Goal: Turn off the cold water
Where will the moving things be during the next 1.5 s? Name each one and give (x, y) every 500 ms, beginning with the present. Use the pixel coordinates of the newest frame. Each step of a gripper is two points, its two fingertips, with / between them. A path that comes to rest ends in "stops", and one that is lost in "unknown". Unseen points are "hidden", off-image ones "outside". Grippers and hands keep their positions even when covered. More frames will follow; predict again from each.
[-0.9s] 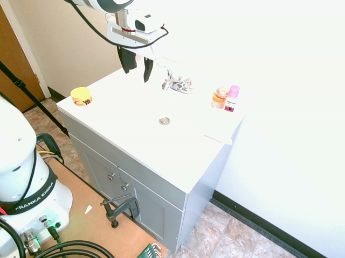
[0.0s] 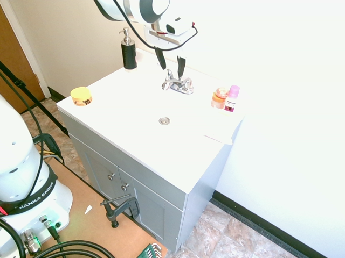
gripper: (182, 70)/(168, 61) (194, 81)/(181, 73) (202, 86)/(188, 77) (211, 85)/(197, 77)

